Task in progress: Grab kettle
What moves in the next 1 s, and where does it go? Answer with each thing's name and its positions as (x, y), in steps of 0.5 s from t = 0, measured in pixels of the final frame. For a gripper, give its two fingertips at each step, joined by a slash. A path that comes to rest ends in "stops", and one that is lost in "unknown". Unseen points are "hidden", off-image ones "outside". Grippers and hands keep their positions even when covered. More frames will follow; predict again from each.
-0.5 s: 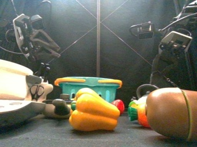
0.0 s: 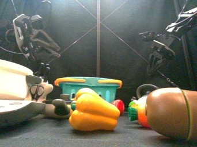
right gripper: (148, 74)/(151, 75) (147, 87)/(150, 88) (148, 92)/(153, 94)

